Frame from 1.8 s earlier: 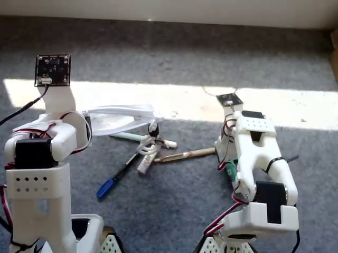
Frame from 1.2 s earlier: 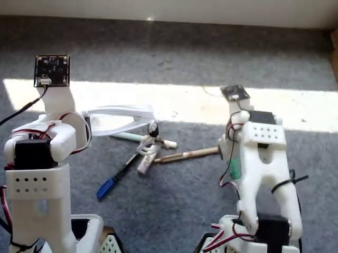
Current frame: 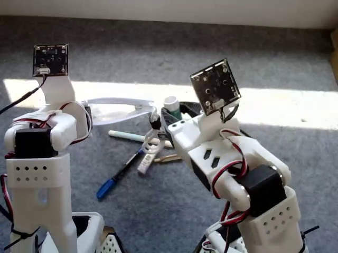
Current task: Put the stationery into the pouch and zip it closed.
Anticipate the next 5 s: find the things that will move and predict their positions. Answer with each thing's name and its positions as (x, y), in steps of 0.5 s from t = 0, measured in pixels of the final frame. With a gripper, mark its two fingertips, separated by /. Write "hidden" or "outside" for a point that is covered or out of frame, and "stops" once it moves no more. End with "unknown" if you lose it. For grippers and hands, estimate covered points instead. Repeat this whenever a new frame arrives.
translucent zipper pouch: (116, 112) (114, 105) (117, 101) (117, 101) (118, 102) (118, 102) (117, 101) (117, 101) (115, 101) (100, 101) (80, 104)
green and white glue stick: (174, 111) (146, 91) (123, 71) (117, 80) (118, 87) (117, 95) (114, 100) (110, 99) (109, 99) (95, 100) (78, 103)
left gripper: (84, 118)/(88, 113) (82, 112)/(86, 108) (83, 102)/(87, 98) (83, 102)/(87, 98) (84, 102)/(87, 98) (84, 102)/(87, 98) (84, 102)/(87, 98) (83, 102)/(87, 98) (82, 102)/(85, 98) (65, 105)/(68, 101) (47, 112)/(50, 108)
right gripper: (163, 109)/(180, 104) (134, 87)/(152, 80) (110, 67)/(130, 58) (106, 76)/(124, 68) (108, 84)/(125, 76) (111, 91)/(128, 80) (110, 97)/(127, 84) (105, 106)/(121, 91) (109, 110)/(125, 96) (133, 111)/(150, 101) (166, 118)/(184, 115)

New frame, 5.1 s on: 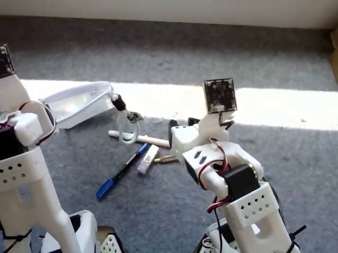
translucent zipper pouch: (77, 105) (73, 105) (73, 105) (73, 105) (73, 105) (73, 105) (73, 105) (85, 107) (95, 109) stops
green and white glue stick: (76, 103) (73, 103) (73, 103) (73, 103) (73, 103) (73, 103) (73, 103) (83, 106) (90, 109) stops
beige pen: (189, 155) (189, 155) (189, 155) (189, 155) (189, 155) (190, 160) (192, 164) (194, 146) (187, 133) (164, 118) (130, 93)
left gripper: (45, 114)/(47, 109) (42, 116)/(44, 112) (42, 116)/(44, 112) (42, 116)/(44, 112) (42, 116)/(44, 112) (42, 116)/(44, 112) (42, 116)/(44, 112) (53, 115)/(56, 111) (63, 114)/(66, 110) stops
right gripper: (172, 121)/(190, 119) (183, 138)/(201, 140) (200, 140)/(217, 147) (208, 143)/(222, 153) (208, 146)/(219, 158) (208, 147)/(217, 156) (209, 149)/(214, 154) (209, 127)/(215, 132) (200, 104)/(207, 108) (167, 92)/(176, 89) (131, 73)/(143, 67)

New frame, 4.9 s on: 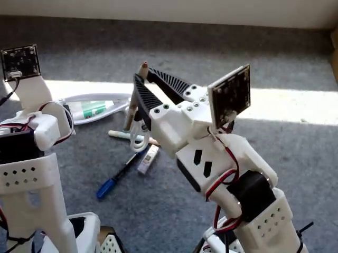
translucent zipper pouch: (95, 109) (95, 109) (95, 109) (95, 109) (95, 109) (95, 109) (91, 108) (85, 106) (83, 106) stops
green and white glue stick: (90, 109) (90, 109) (90, 109) (90, 109) (91, 109) (91, 109) (88, 107) (83, 105) (82, 104) stops
beige pen: (135, 96) (108, 81) (103, 88) (99, 94) (94, 101) (89, 110) hidden hidden hidden hidden hidden
left gripper: (63, 114)/(66, 110) (63, 114)/(66, 110) (63, 114)/(66, 110) (63, 114)/(66, 110) (64, 114)/(66, 110) (64, 114)/(66, 110) (59, 114)/(62, 110) (53, 114)/(56, 110) stops
right gripper: (136, 75)/(147, 69) (112, 64)/(126, 57) (108, 74)/(121, 67) (101, 79)/(113, 73) (92, 90)/(105, 80) (83, 103)/(99, 89) (110, 119)/(127, 107) (147, 135)/(164, 126) (146, 144)/(164, 140) (144, 148)/(162, 149) (147, 148)/(160, 152)

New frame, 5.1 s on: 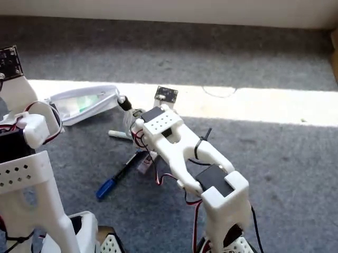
lilac eraser: (148, 160) (156, 164) (153, 148) (151, 132) (119, 96) (91, 78) (84, 88) (77, 99) (74, 105) (71, 110) (64, 111)
right gripper: (147, 149)/(160, 152) (155, 152)/(165, 155) (149, 134)/(161, 135) (144, 115)/(158, 115) (108, 86)/(123, 79) (82, 62)/(96, 53) (77, 74)/(88, 66) (71, 87)/(81, 79) (69, 91)/(82, 79) (72, 94)/(90, 78) (94, 101)/(112, 86)

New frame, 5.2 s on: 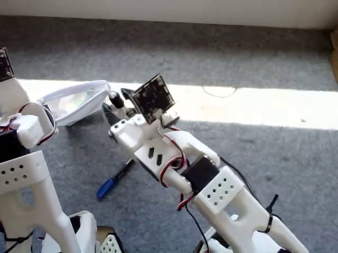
translucent zipper pouch: (73, 103) (71, 103) (69, 102) (64, 102) (64, 102) (68, 102) (72, 103) (94, 105) (129, 109) stops
green and white glue stick: (75, 101) (73, 100) (70, 100) (66, 99) (66, 99) (69, 99) (73, 100) (91, 103) (125, 107) (130, 108) (127, 108)
beige pen: hidden hidden hidden hidden hidden hidden hidden (96, 111) (125, 114) stops
lilac eraser: (62, 111) hidden hidden hidden hidden hidden hidden (83, 112) (112, 113) stops
blue and black marker: (123, 171) (123, 171) (123, 171) (123, 171) (122, 173) (151, 170) (180, 166) (198, 166) (210, 155) (186, 118) (155, 86)
left gripper: (44, 114)/(46, 110) (42, 114)/(44, 110) (39, 115)/(41, 110) (35, 115)/(37, 110) (35, 115)/(37, 110) (39, 114)/(41, 109) (43, 113)/(45, 109) (64, 111)/(66, 106) (96, 111)/(99, 106) (100, 111)/(103, 106) (97, 111)/(100, 106)
right gripper: (103, 103)/(121, 89) (128, 125)/(146, 119) (141, 141)/(158, 141) (135, 147)/(151, 150) (137, 150)/(145, 153) (161, 143)/(168, 146) (184, 137)/(191, 138) (200, 133)/(207, 134) (214, 124)/(222, 125) (194, 92)/(206, 90) (166, 63)/(180, 60)

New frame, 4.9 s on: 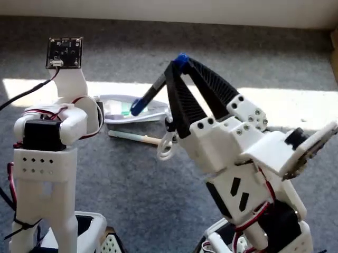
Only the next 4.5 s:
translucent zipper pouch: (132, 109) (132, 109) (132, 109) (115, 107) (92, 106) (78, 106) (74, 106) (76, 106) (78, 106) (83, 106)
green and white glue stick: (127, 108) (127, 108) (127, 108) (112, 106) (90, 104) (77, 104) (74, 104) (75, 104) (77, 104) (81, 104)
lilac eraser: (114, 115) (114, 115) (114, 115) (100, 112) hidden hidden hidden hidden hidden hidden
blue and black marker: (159, 85) (139, 93) (131, 112) (115, 113) (94, 110) hidden hidden hidden (82, 110) (85, 109)
pastel highlighter pen: (143, 139) (143, 139) (143, 139) (143, 139) (143, 139) (143, 139) (142, 139) (158, 137) (183, 144) (200, 149)
left gripper: (97, 111)/(100, 106) (97, 111)/(100, 106) (97, 111)/(100, 106) (81, 109)/(84, 104) (59, 109)/(62, 104) (46, 110)/(48, 105) (43, 111)/(45, 106) (44, 110)/(46, 106) (47, 110)/(49, 105) (51, 109)/(54, 104)
right gripper: (172, 61)/(187, 57) (142, 72)/(154, 68) (142, 92)/(162, 80) (156, 115)/(168, 108) (162, 140)/(170, 133) (160, 150)/(169, 139) (158, 148)/(164, 138) (166, 150)/(171, 144) (189, 157)/(195, 152) (204, 162)/(210, 157)

